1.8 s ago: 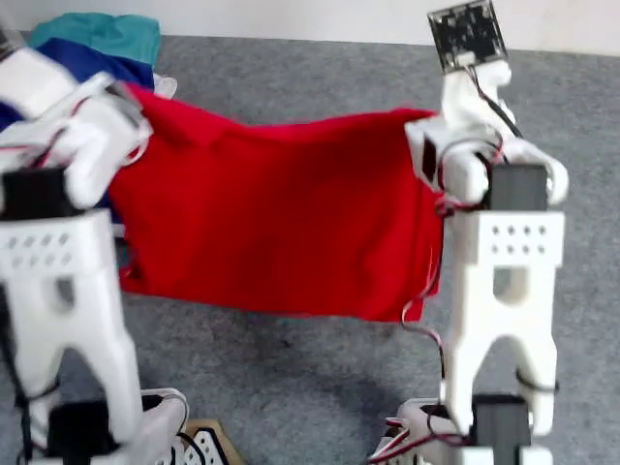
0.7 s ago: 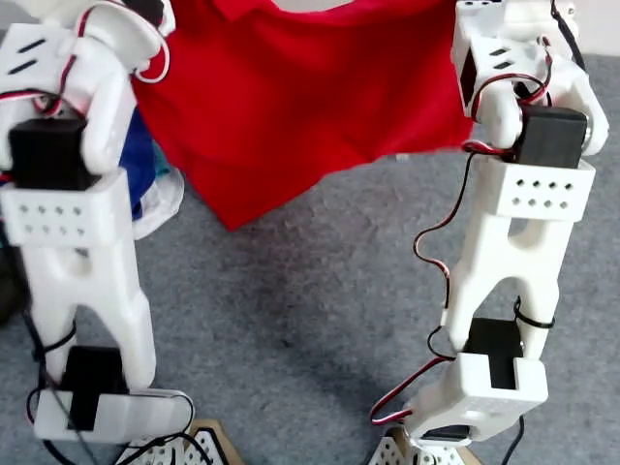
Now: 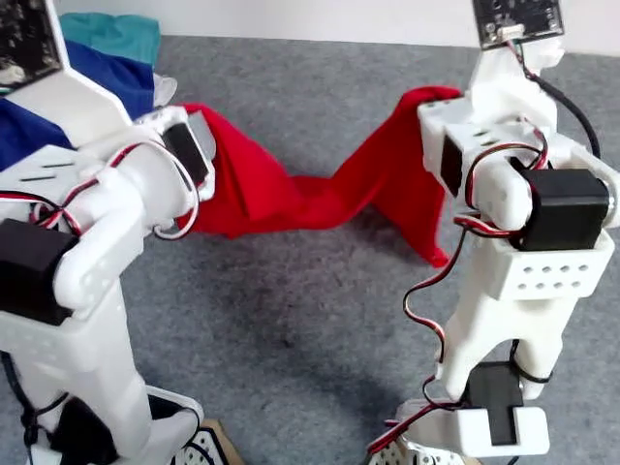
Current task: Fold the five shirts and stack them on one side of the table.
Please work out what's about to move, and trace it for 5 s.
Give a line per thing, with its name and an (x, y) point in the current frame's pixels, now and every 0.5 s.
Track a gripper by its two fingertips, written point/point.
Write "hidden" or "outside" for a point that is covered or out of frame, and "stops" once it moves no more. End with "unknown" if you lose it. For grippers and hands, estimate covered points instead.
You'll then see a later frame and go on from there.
red T-shirt: (315, 184) (315, 237) (295, 266) (295, 269) (300, 274) (300, 274) (300, 274) (300, 274) (299, 268) (296, 255) (294, 229)
left gripper: (205, 116)/(197, 126) (244, 228)/(240, 234) (225, 308)/(219, 312) (199, 322)/(192, 325) (215, 285)/(160, 334) (196, 240)/(136, 259) (203, 230)/(160, 234) (214, 235)/(191, 225) (200, 198)/(191, 195) (181, 156)/(175, 158) (175, 120)/(168, 123)
right gripper: (444, 100)/(452, 98) (412, 170)/(418, 169) (380, 298)/(387, 298) (407, 310)/(414, 310) (417, 312)/(432, 318) (413, 268)/(435, 273) (405, 249)/(430, 251) (401, 238)/(419, 239) (421, 216)/(429, 217) (436, 191)/(443, 191) (448, 147)/(455, 147)

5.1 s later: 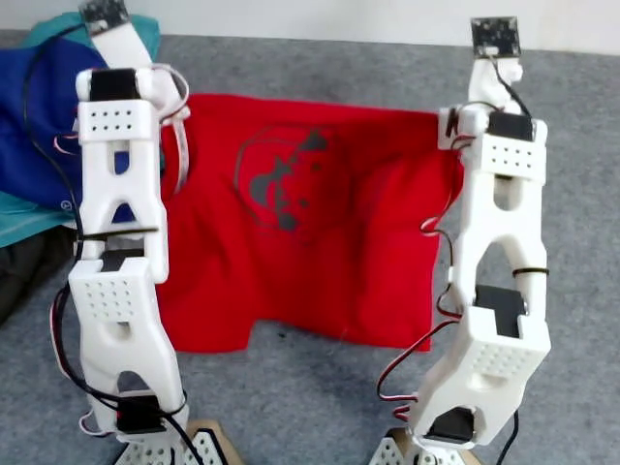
red T-shirt: (294, 223) (289, 205) (284, 211) (279, 235) (277, 249) (275, 258) (274, 265) stops
left gripper: (174, 112)/(168, 116) (169, 97)/(162, 101) (163, 112)/(157, 116) (158, 172)/(151, 174) (156, 217)/(149, 219) (149, 247)/(142, 249) (139, 268)/(132, 270) (139, 240)/(105, 262) (158, 211)/(110, 243) (201, 189)/(172, 199) (263, 186)/(235, 188)
right gripper: (450, 138)/(457, 138) (436, 136)/(443, 136) (424, 131)/(431, 131) (414, 171)/(420, 171) (405, 199)/(412, 199) (404, 248)/(411, 248) (407, 312)/(415, 312) (407, 297)/(423, 300) (404, 286)/(423, 288) (399, 279)/(413, 279) (395, 281)/(407, 281)

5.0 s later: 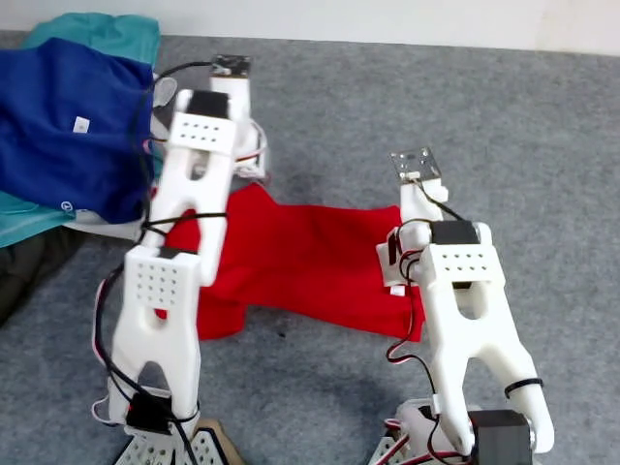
left gripper: (263, 186)/(235, 188) (272, 202)/(245, 196) (261, 185)/(245, 182) (245, 167)/(238, 167) (215, 179)/(208, 179) (196, 285)/(189, 285) (189, 317)/(170, 319) (203, 277)/(138, 301) (198, 257)/(135, 272) (200, 248)/(140, 258) (195, 244)/(141, 253)

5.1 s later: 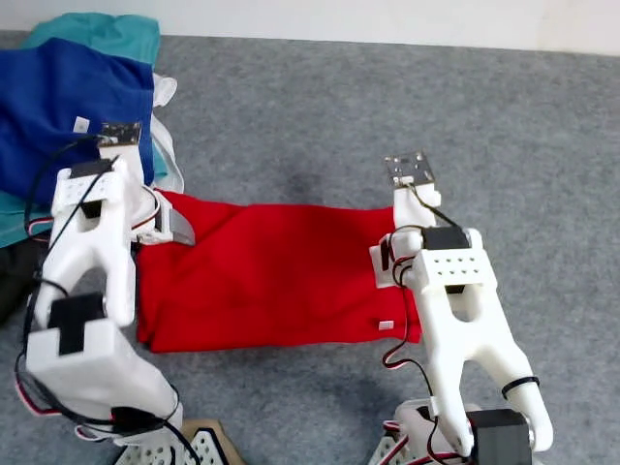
red T-shirt: (279, 274) (279, 274) (279, 274) (277, 267) (272, 262) stops
left gripper: (193, 243)/(141, 252) (182, 247)/(155, 246) (180, 240)/(172, 240) (175, 215)/(168, 215) (162, 201)/(155, 201) (161, 194)/(154, 194) (173, 186)/(151, 189) (169, 176)/(136, 183) (149, 167)/(114, 176) (168, 210)/(141, 213) (187, 256)/(167, 253)

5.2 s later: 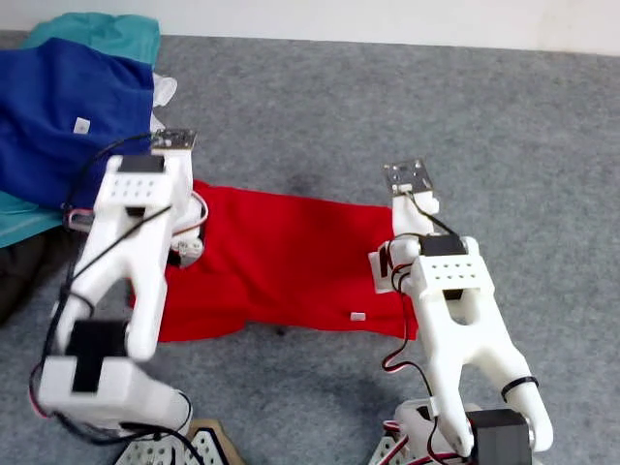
left gripper: (188, 265)/(169, 263) (180, 272)/(172, 271) (179, 297)/(172, 296) (178, 315)/(169, 314) (178, 308)/(168, 307) (177, 284)/(164, 284) (176, 298)/(155, 298) (174, 325)/(143, 327) (171, 353)/(131, 356) (145, 343)/(137, 344) (158, 298)/(150, 298)
right gripper: (387, 287)/(399, 287) (387, 287)/(399, 287) (387, 287)/(399, 287) (387, 287)/(399, 287) (394, 285)/(406, 285) (404, 283)/(416, 283) stops

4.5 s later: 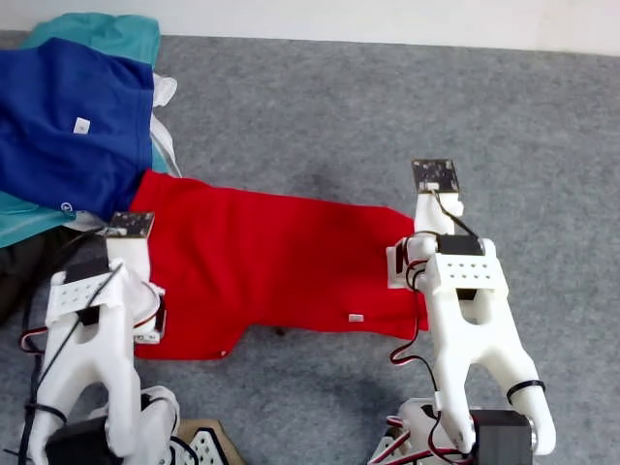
left gripper: (145, 343)/(137, 344) (158, 298)/(150, 298) (175, 257)/(160, 257) (197, 221)/(167, 221) (222, 236)/(170, 232) (171, 280)/(155, 278) (196, 278)/(186, 276) (204, 248)/(197, 247) (209, 213)/(201, 212) (215, 225)/(201, 214) (198, 233)/(184, 225)

